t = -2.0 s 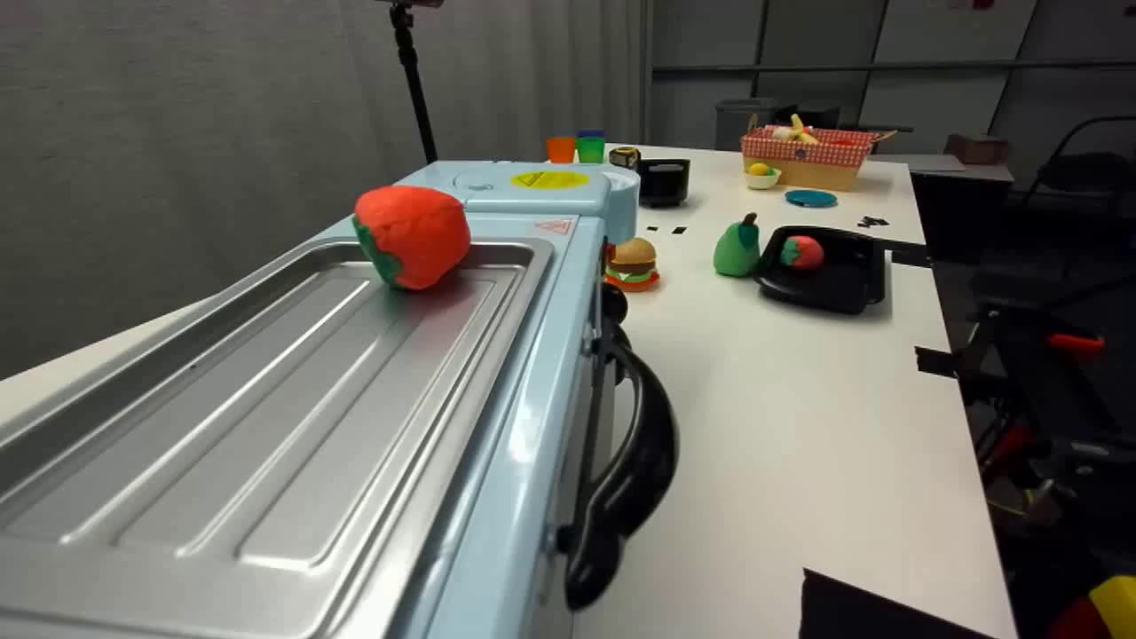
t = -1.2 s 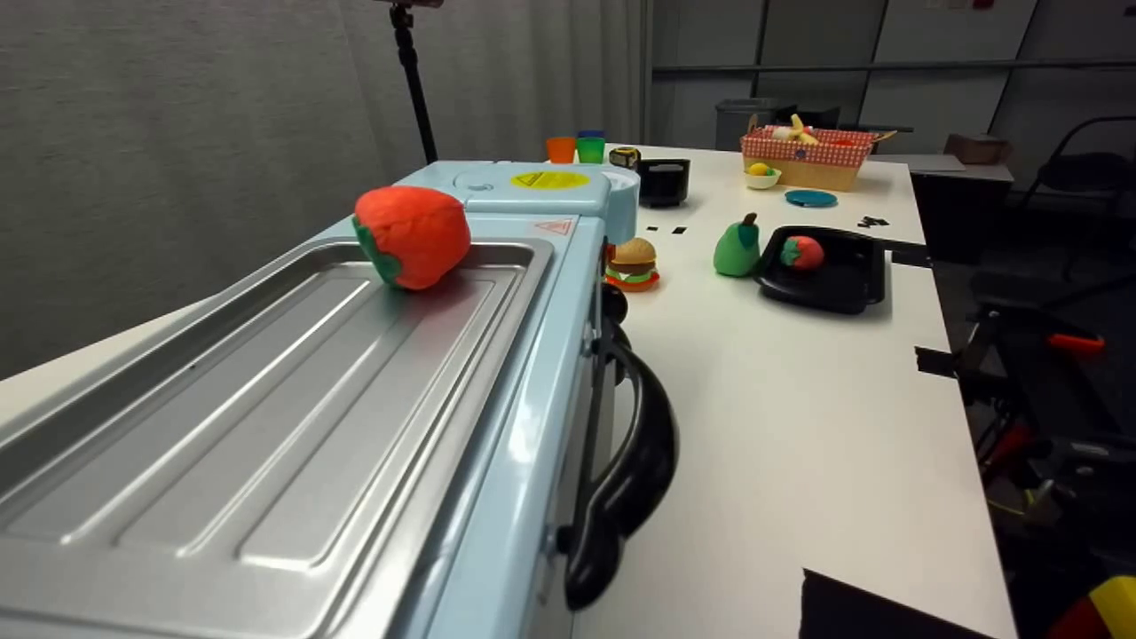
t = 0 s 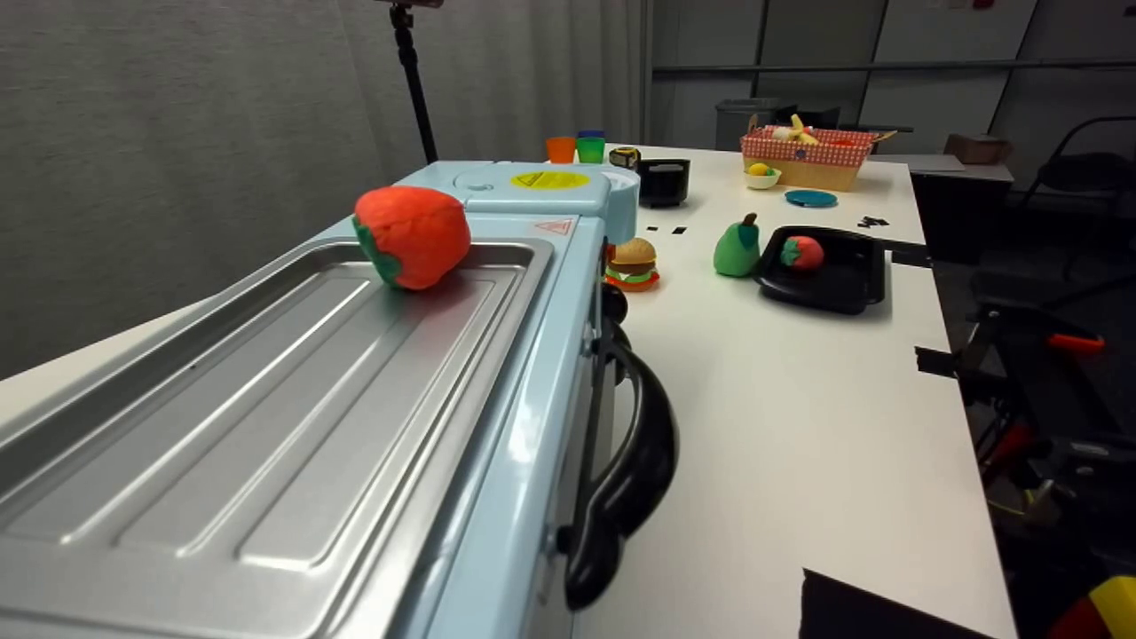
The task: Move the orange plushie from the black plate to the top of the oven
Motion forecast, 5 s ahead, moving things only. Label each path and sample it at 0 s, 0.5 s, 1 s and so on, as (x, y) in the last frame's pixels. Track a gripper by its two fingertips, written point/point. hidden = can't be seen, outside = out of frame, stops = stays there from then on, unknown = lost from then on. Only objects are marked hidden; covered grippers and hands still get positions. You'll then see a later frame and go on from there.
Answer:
gripper: outside outside outside outside outside outside (914, 44)/(899, 53) (914, 45)/(899, 55) (880, 101)/(859, 117) (865, 154)/(837, 174) (861, 199)/(833, 221)

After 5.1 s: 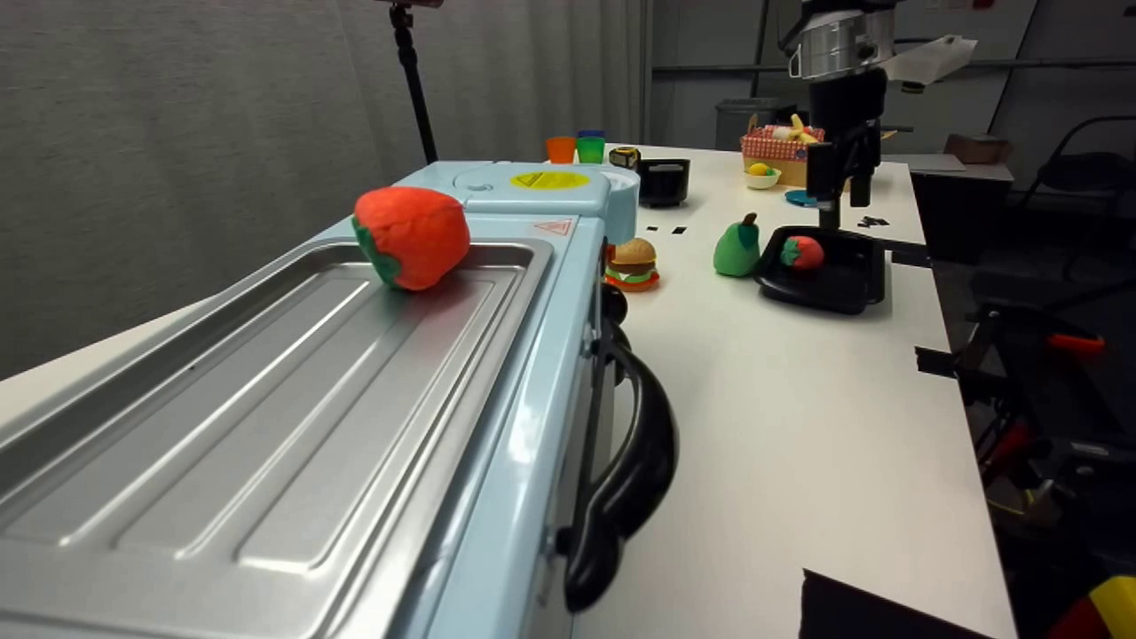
orange strawberry plushie: (802, 252) (802, 252) (802, 252) (802, 252) (801, 252) (772, 206) (744, 160) (673, 115) (596, 75) (531, 52) (472, 41)
gripper: (858, 205)/(832, 227) (841, 231)/(818, 258) (826, 235)/(805, 264) (810, 241)/(794, 265) (799, 255)/(794, 263) (792, 235)/(788, 240) (743, 170)/(739, 175) (667, 122)/(663, 127) (593, 87)/(589, 91) (527, 73)/(522, 74) (467, 62)/(461, 61)

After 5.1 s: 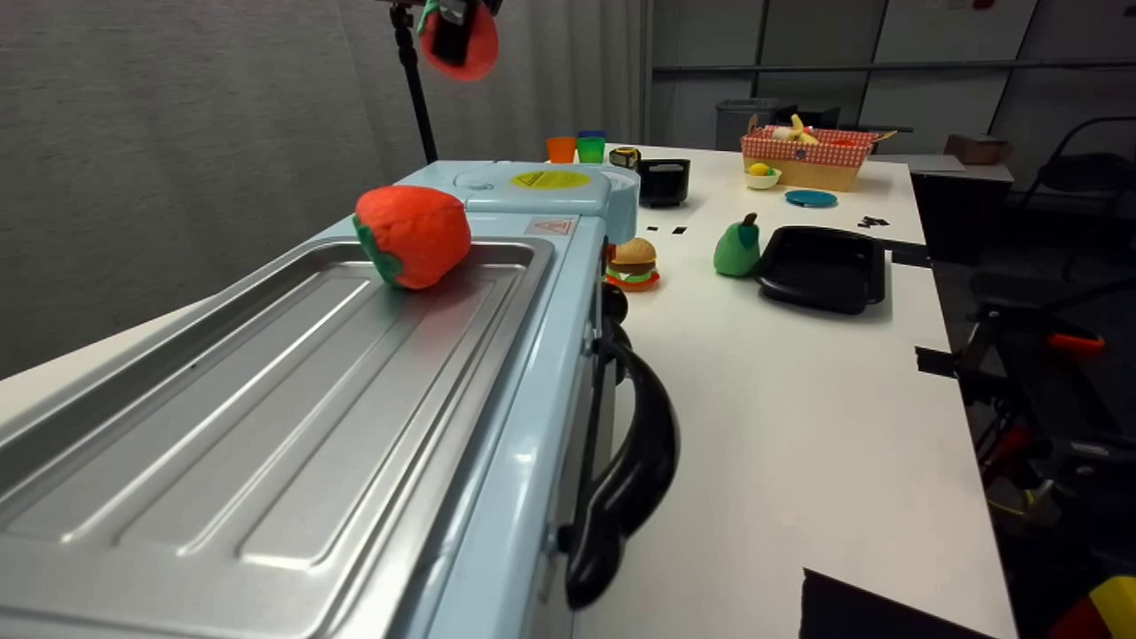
orange strawberry plushie: (456, 39) (438, 69) (408, 80) (383, 101) (370, 131) (378, 274) (385, 335) (392, 335) stops
gripper: (455, 66)/(449, 64) (436, 104)/(430, 100) (408, 115)/(401, 111) (384, 157)/(377, 152) (373, 195)/(367, 190) (395, 219)/(386, 205) (406, 202)/(395, 166) (415, 179)/(404, 143) (427, 85)/(413, 34) (504, 12)/outside (568, 11)/outside

